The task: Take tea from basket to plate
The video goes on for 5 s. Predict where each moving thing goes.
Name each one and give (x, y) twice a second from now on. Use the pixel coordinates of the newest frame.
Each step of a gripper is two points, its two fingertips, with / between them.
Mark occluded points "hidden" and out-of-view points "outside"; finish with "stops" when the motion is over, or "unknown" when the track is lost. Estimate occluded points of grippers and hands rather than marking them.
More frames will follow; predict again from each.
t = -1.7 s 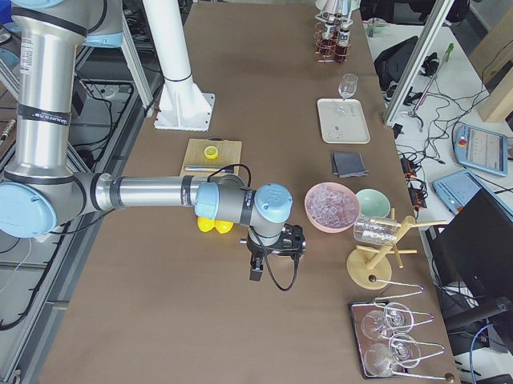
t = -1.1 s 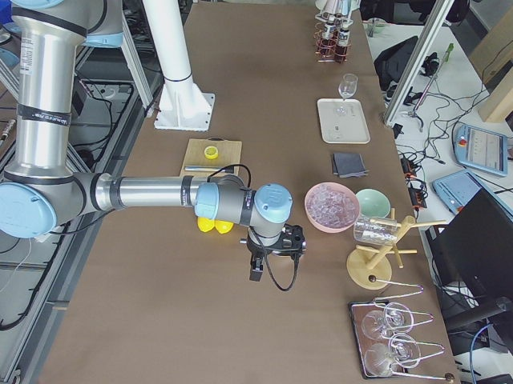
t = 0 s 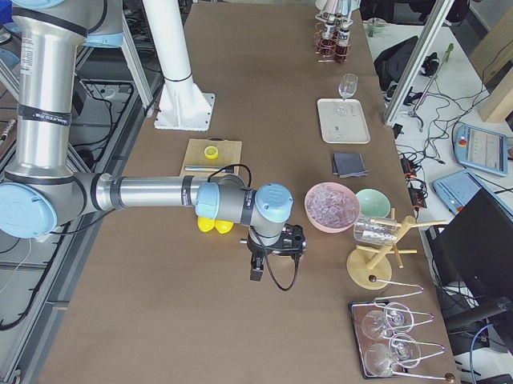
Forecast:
copper wire basket: (332, 42) (332, 42) (332, 42) (332, 42) (332, 42) (332, 42) (331, 41) (323, 37) (316, 34) (308, 40) (300, 50)
tea bottle: (342, 43) (342, 43) (342, 43) (342, 43) (342, 43) (342, 43) (341, 43) (334, 39) (327, 35) (320, 42) (313, 53)

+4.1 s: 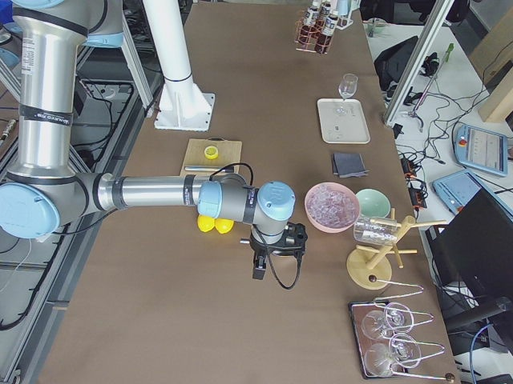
copper wire basket: (313, 33) (306, 43) (298, 53) (287, 62) (272, 70) (273, 82) (261, 85) (265, 91) (267, 94) (264, 95) (259, 95)
tea bottle: (325, 34) (318, 45) (310, 57) (300, 67) (285, 76) (288, 83) (275, 92) (278, 97) (279, 99) (276, 101) (271, 103)
left gripper: outside outside outside (296, 14)/(301, 14) (283, 23)/(288, 23) (270, 31)/(275, 31) (267, 40)/(271, 40) (265, 45)/(270, 45) (266, 47)/(271, 47) stops

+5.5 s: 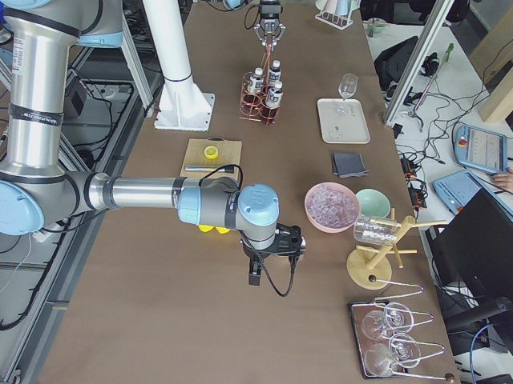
right gripper: (254, 284)/(256, 255) (250, 287)/(253, 257) (271, 254)/(272, 227) (295, 217)/(294, 194) (319, 181)/(315, 160) (320, 147)/(314, 129) (307, 126)/(304, 109) (294, 106)/(293, 90) (283, 90)/(284, 77) (279, 90)/(281, 79) (275, 90)/(277, 81)

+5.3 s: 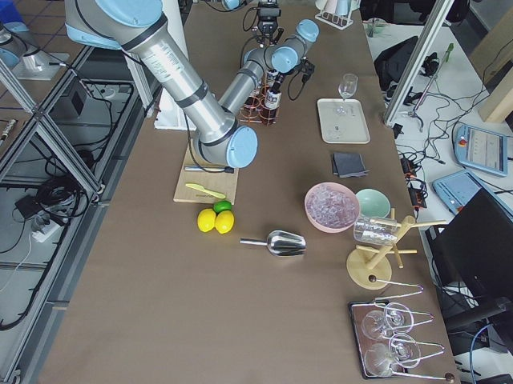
copper wire basket: (261, 96) (261, 96) (261, 96) (261, 96) (261, 96) (261, 95) (267, 88) (279, 75) (290, 61) (301, 44) (313, 31)
tea bottle: (272, 104) (273, 101) (274, 99) (280, 94) (297, 87) (316, 90) (331, 102) (338, 109) (343, 115) stops
left gripper: (265, 53)/(270, 53) (265, 53)/(270, 53) (265, 53)/(270, 53) (265, 53)/(270, 53) (265, 53)/(270, 53) (265, 51)/(269, 51) (269, 43)/(274, 43) (281, 25)/(286, 25) (290, 12)/(295, 12) outside outside
right gripper: (273, 90)/(275, 82) (274, 86)/(276, 79) (276, 81)/(278, 76) (283, 75)/(285, 71) (301, 66)/(303, 62) (321, 69)/(323, 65) (337, 82)/(338, 78) (343, 91)/(345, 87) (348, 97)/(349, 92) (346, 100)/(346, 88) (335, 99)/(336, 83)

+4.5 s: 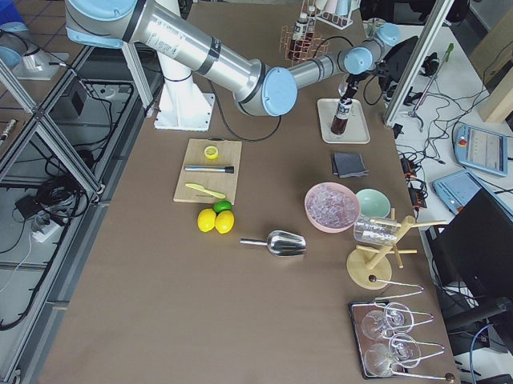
copper wire basket: (301, 42) (315, 30) (324, 27) (331, 28) (338, 29) (340, 32) (340, 36) (340, 39) (339, 41) stops
right gripper: (346, 100)/(345, 87) (334, 99)/(335, 83) (320, 117)/(322, 99) (305, 144)/(308, 125) (291, 172)/(293, 150) (280, 194)/(282, 172) (269, 215)/(271, 192) (259, 236)/(261, 212) (249, 259)/(252, 233) (243, 274)/(246, 247) (241, 279)/(244, 251)

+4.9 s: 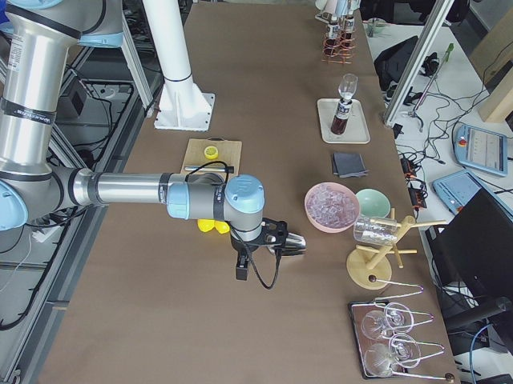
right gripper: (241, 278)/(244, 250) (237, 280)/(241, 252) (233, 281)/(237, 253) (231, 280)/(235, 252) (230, 280)/(234, 252) (230, 281)/(234, 253) (229, 284)/(233, 255) (229, 285)/(233, 256) stops

